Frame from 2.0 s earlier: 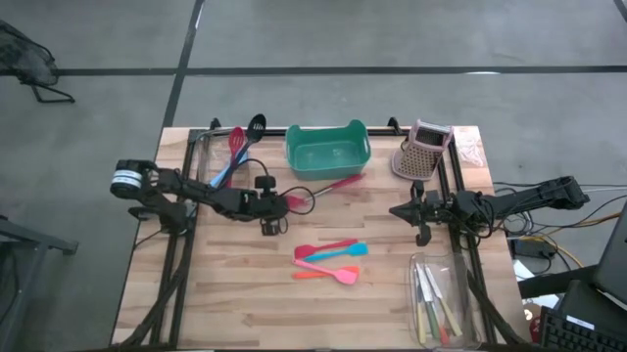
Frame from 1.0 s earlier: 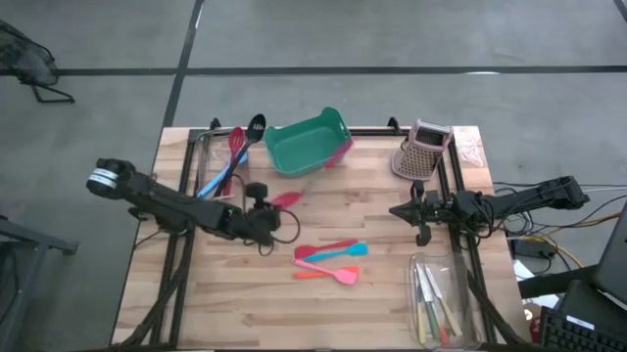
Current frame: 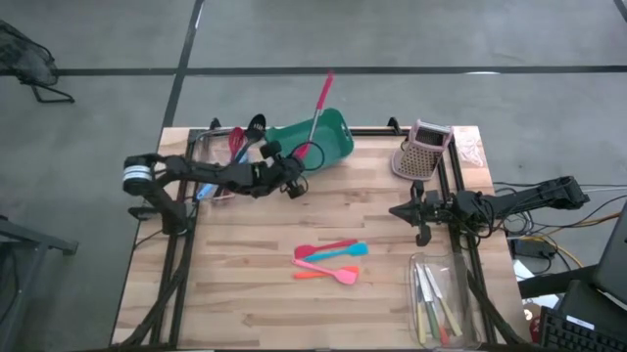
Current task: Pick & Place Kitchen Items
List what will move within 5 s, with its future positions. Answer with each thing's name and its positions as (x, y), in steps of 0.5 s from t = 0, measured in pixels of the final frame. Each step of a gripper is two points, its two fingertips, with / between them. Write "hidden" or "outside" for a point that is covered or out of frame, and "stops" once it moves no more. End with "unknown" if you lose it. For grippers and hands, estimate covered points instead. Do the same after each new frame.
red spoon with metal shaft: (315, 120) (284, 121) (248, 121) (225, 128) (229, 142) (231, 152) stops
green plastic basket: (310, 143) (313, 148) (315, 154) stops
robot's left gripper: (297, 160)/(297, 161) (297, 170)/(297, 171) (269, 159)/(270, 160) (224, 169)/(225, 170) (229, 187)/(230, 188) (229, 187)/(232, 190) (239, 180)/(246, 188) (277, 219)/(280, 230) (300, 254)/(300, 266) (323, 274)/(321, 286) (337, 269)/(336, 280)

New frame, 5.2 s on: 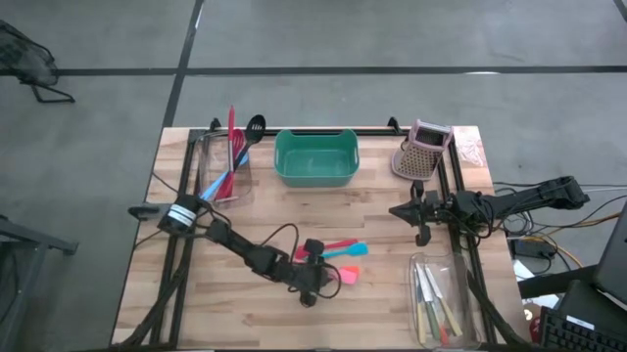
pink silicone spatula: (328, 271) (328, 273) (327, 273) (326, 246) (327, 202) (325, 163) (317, 152) (320, 156) (324, 160) stops
robot's left gripper: (335, 269)/(334, 280) (335, 272)/(334, 279) (334, 274)/(334, 276) (328, 267)/(328, 269) (329, 219)/(329, 221) (328, 151)/(329, 153) (324, 145)/(325, 147) (323, 148)/(325, 151) (329, 157)/(332, 166) (335, 251)/(332, 263) (340, 276)/(337, 287)

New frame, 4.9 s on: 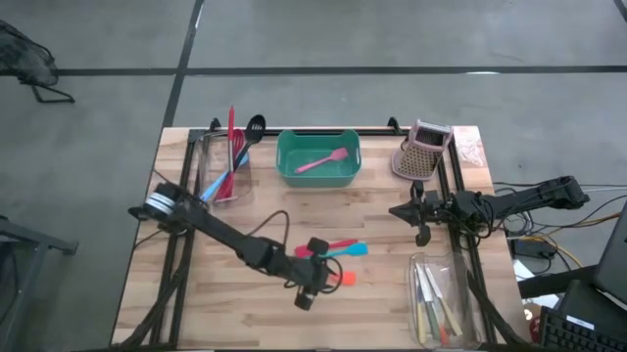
orange silicone spatula: (325, 274) (325, 274) (325, 273) (325, 273) (325, 273) (326, 273) (326, 273) (326, 272) (324, 266) (317, 257) (317, 182)
robot's left gripper: (338, 274)/(335, 285) (349, 280)/(346, 292) (347, 271)/(344, 287) (344, 267)/(341, 279) (342, 278)/(342, 279) (351, 274)/(349, 282) (354, 269)/(350, 288) (351, 269)/(349, 279) (350, 272)/(349, 277) (343, 258)/(341, 263) (340, 167)/(340, 173)

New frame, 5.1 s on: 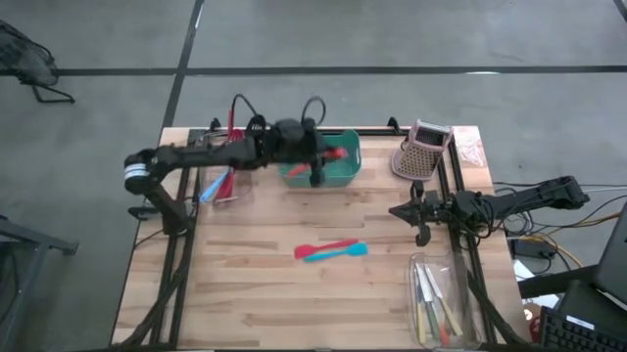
blue silicone spatula: (338, 252) (338, 252) (338, 252) (338, 252) (338, 252) (338, 252) (338, 251) (333, 249) (326, 225) (321, 180) (321, 151)
red silicone spatula: (324, 247) (324, 247) (324, 247) (324, 247) (324, 247) (324, 247) (324, 247) hidden hidden (324, 228) (324, 228)
robot's left gripper: (336, 148)/(337, 153) (333, 137)/(335, 141) (331, 139)/(337, 149) (351, 208)/(350, 222) (363, 255)/(360, 271) (364, 240)/(365, 253) (360, 243)/(360, 253) (358, 256)/(358, 258) (350, 248)/(350, 250) (345, 164)/(345, 165) (342, 143)/(342, 145)

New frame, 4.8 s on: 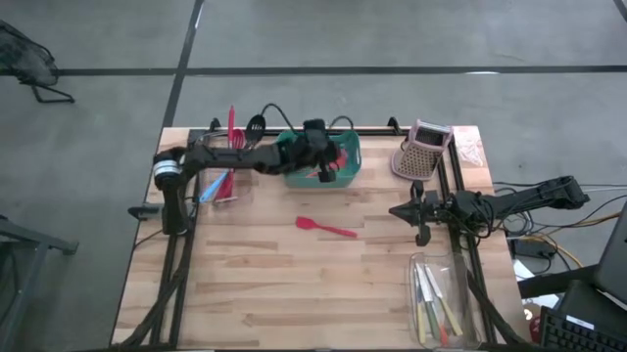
blue silicone spatula: (319, 153) (322, 150) (321, 167) stops
red silicone spatula: (324, 228) (324, 228) (324, 228) (324, 228) (325, 228) (325, 227) (328, 221) (335, 203) (325, 148) (323, 159) (321, 162)
robot's left gripper: (337, 142)/(338, 144) (341, 140)/(342, 143) (344, 150)/(347, 159) (317, 218)/(315, 227) (306, 217)/(304, 229) (310, 218)/(308, 232) (309, 222)/(309, 223) (315, 201)/(315, 202) (304, 152)/(304, 154) (304, 150)/(306, 156) (298, 175)/(300, 182)

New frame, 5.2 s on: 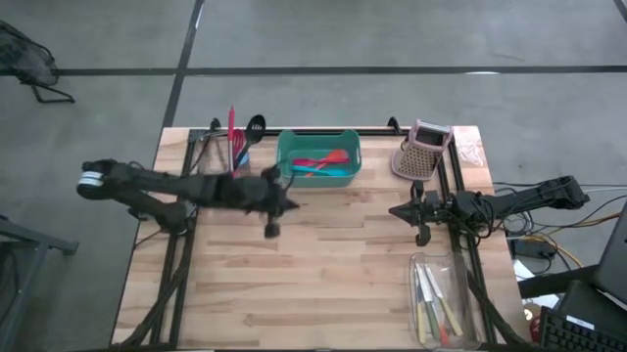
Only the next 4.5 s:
robot's left gripper: (298, 202)/(298, 202) (268, 224)/(268, 225) (243, 215)/(243, 215) stops

